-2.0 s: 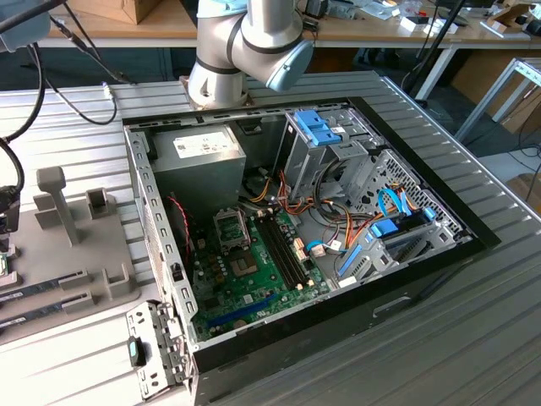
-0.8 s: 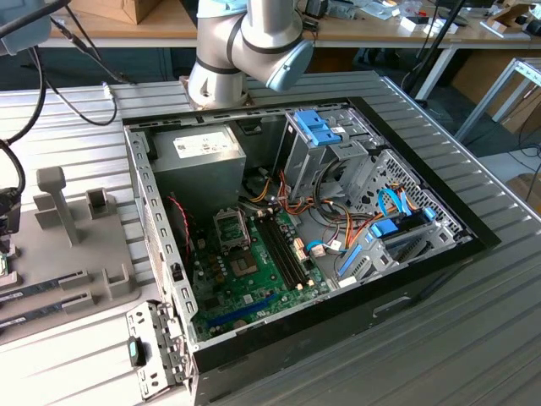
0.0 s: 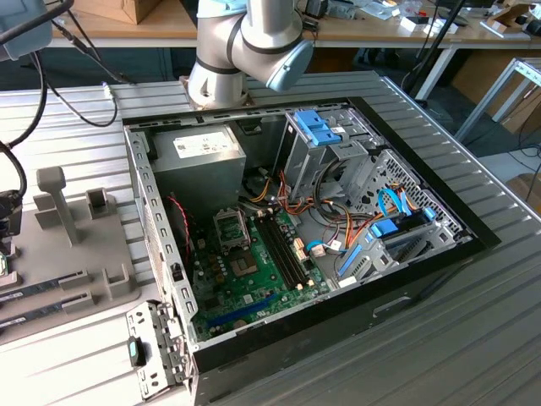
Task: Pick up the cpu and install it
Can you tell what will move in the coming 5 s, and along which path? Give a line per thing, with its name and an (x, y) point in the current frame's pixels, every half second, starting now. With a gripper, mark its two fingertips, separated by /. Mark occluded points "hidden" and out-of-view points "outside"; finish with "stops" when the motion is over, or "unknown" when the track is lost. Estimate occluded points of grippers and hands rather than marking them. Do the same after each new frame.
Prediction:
gripper: (5, 249)/outside (5, 250)/outside (5, 252)/outside (5, 254)/outside (5, 257)/outside (6, 260)/outside stops

